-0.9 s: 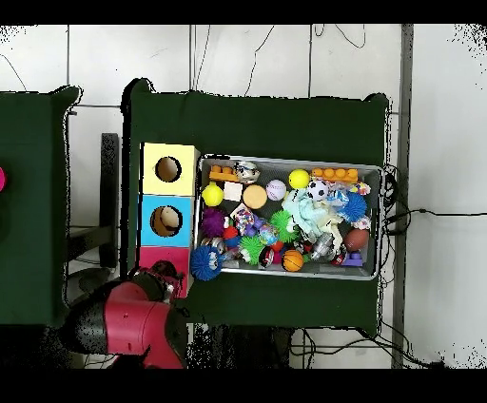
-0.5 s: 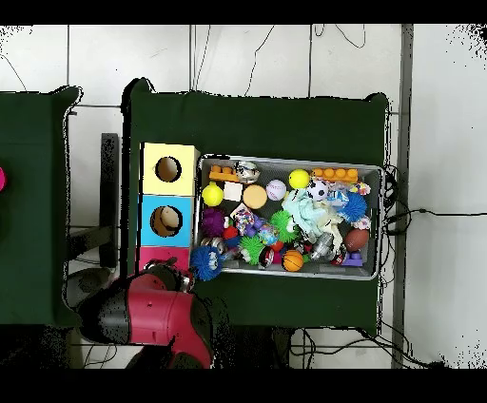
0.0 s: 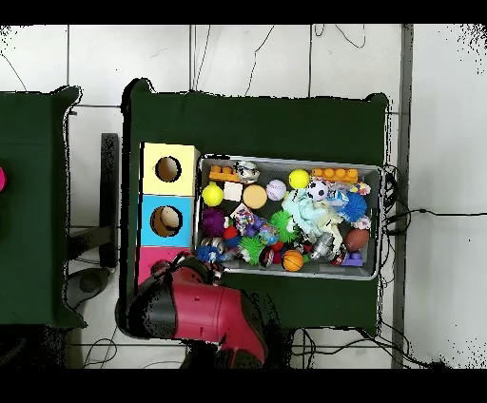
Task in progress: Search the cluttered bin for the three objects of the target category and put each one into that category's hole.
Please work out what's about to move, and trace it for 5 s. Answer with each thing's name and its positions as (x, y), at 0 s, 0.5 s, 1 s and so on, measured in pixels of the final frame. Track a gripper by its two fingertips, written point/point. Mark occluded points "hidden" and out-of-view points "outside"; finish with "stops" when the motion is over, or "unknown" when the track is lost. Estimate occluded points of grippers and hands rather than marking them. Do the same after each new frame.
small orange basketball: (292, 261) (292, 261) (292, 261) (292, 261) (292, 260) (293, 258) (293, 254) hidden (291, 248) stops
gripper: (206, 253)/(222, 259) (229, 253)/(245, 258) (258, 251)/(273, 255) (275, 255)/(289, 258) (277, 257)/(291, 259) (277, 255)/(291, 256) (278, 249)/(291, 248) (281, 238)/(294, 235) (287, 233)/(300, 229) (298, 222)/(311, 218) (310, 223)/(323, 219)

